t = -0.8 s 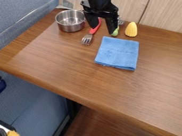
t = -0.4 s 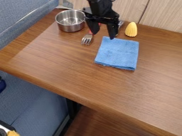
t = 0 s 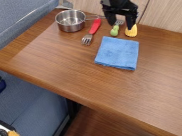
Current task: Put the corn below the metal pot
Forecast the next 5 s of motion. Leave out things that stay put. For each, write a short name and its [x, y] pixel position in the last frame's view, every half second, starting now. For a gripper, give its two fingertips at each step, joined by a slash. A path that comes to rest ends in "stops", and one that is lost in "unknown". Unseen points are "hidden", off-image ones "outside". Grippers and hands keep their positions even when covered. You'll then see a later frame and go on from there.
yellow toy corn: [131, 30] [131, 30] [131, 30] [133, 30] [122, 24] [107, 15] [81, 14] [52, 23] [45, 32] [47, 33] [49, 34]
black robot gripper: [112, 25]/[129, 30] [121, 23]/[138, 27] [125, 29]/[138, 33] [127, 33]/[138, 37] [116, 26]/[127, 31] [101, 18]/[113, 23] [74, 17]/[88, 22] [45, 26]/[59, 30] [38, 35]/[51, 38] [39, 37]/[54, 39] [40, 37]/[58, 39]

